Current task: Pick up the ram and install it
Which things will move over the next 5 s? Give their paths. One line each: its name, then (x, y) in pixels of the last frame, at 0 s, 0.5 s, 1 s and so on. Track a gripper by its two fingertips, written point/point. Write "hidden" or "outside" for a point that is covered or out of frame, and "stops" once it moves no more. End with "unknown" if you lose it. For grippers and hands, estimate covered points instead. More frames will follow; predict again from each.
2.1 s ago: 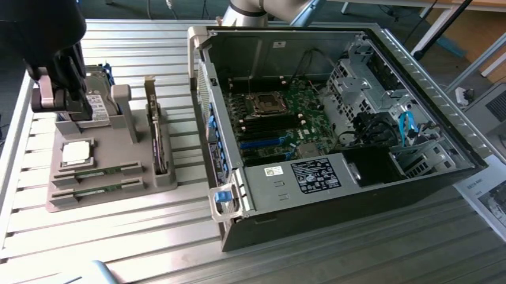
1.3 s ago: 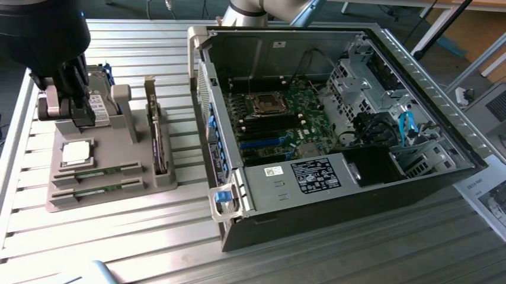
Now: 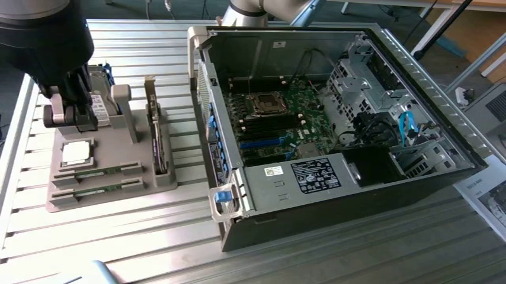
black two-finger gripper: (87, 130)/(86, 122) (88, 134)/(88, 126) (90, 137)/(89, 129) (91, 141)/(91, 133) (92, 142)/(91, 134) (93, 144)/(92, 136) (93, 147)/(92, 139) (93, 150)/(92, 142) stops

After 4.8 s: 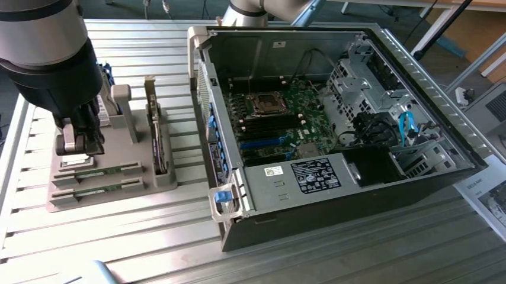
black two-finger gripper: (94, 153)/(92, 140) (94, 153)/(92, 140) (94, 153)/(92, 140) (94, 153)/(92, 140) (95, 154)/(93, 142) (95, 157)/(94, 144) (96, 160)/(95, 148) (97, 163)/(96, 150) (98, 164)/(96, 151) stops

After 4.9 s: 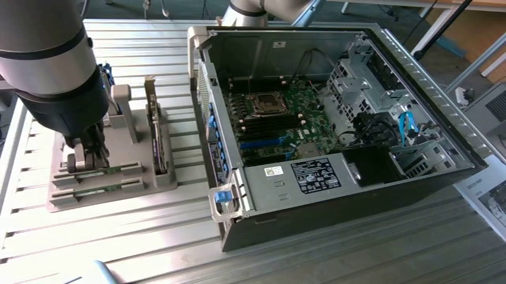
black two-finger gripper: (100, 166)/(98, 154) (101, 169)/(99, 156) (102, 171)/(100, 158) (103, 173)/(101, 161) (104, 175)/(103, 163) (105, 177)/(103, 165) (106, 178)/(104, 167) (107, 180)/(105, 168) stops

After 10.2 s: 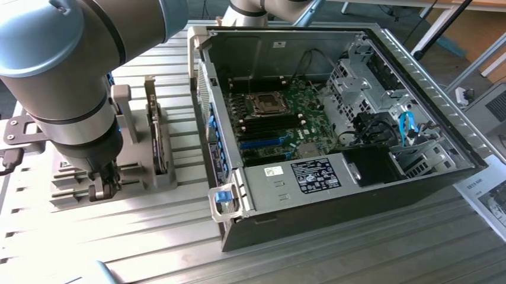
green RAM stick: (97, 190) (97, 190) (97, 190) (97, 190) (97, 190) (97, 190) (97, 189) (96, 188) (95, 186) (93, 183) (92, 181)
black two-finger gripper: (111, 191)/(109, 180) (111, 191)/(109, 180) (111, 191)/(109, 180) (111, 188)/(110, 185) (111, 188)/(110, 185) (111, 188)/(110, 185) (110, 187)/(109, 184) (109, 185)/(108, 182) (108, 183)/(107, 180) (107, 181)/(106, 177) (105, 178)/(105, 175)

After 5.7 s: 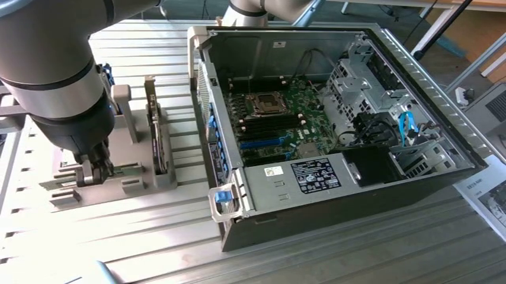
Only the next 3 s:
green RAM stick: (89, 177) (88, 176) (87, 175) (85, 173) (83, 171) (81, 168) (78, 165)
black two-finger gripper: (104, 174)/(103, 171) (103, 173)/(102, 170) (102, 172)/(102, 169) (100, 169)/(99, 166) (99, 167)/(98, 163) (97, 164)/(96, 161) (95, 161)/(94, 157)

